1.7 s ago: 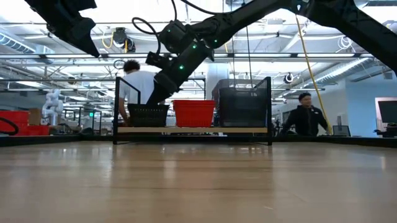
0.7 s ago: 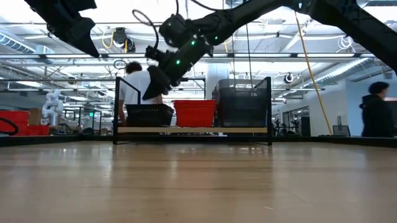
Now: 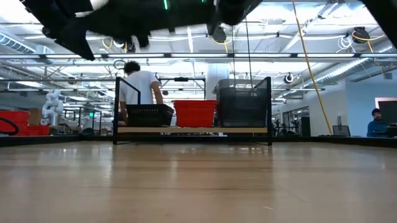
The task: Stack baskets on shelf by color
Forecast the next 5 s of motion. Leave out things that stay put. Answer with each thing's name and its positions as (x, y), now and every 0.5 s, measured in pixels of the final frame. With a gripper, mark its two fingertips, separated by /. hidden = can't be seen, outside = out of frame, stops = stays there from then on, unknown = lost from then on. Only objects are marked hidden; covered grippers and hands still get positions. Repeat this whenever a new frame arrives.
black perforated plastic basket: hidden hidden hidden hidden hidden hidden hidden hidden (140, 53) (146, 79) (150, 98)
left gripper: (91, 60)/(94, 59) outside outside outside outside outside outside outside (132, 48)/(135, 46) (138, 75)/(141, 73) (143, 94)/(146, 92)
right gripper: (55, 41)/(58, 35) outside outside outside outside outside outside outside (226, 25)/(227, 38) (240, 23)/(242, 33) (248, 24)/(250, 32)

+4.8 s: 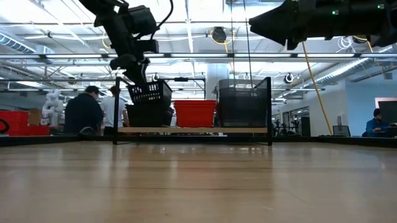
black perforated plastic basket: (150, 95) (150, 104) (150, 112) stops
left gripper: (142, 91)/(145, 89) (145, 98)/(148, 97) (147, 105)/(150, 104) (141, 84)/(143, 82) (132, 57)/(133, 53) (124, 29)/(123, 24) (111, 47)/(111, 43) (106, 63)/(106, 60) (99, 80)/(101, 77) (100, 74)/(101, 70) (101, 71)/(101, 67)
right gripper: (249, 21)/(251, 29) (248, 29)/(250, 36) (246, 36)/(249, 43) (266, 27)/(269, 34) (291, 14)/(295, 21) (316, 1)/(320, 7) (325, 10)/(326, 14) (325, 14)/(327, 18) (324, 17)/(326, 21) stops

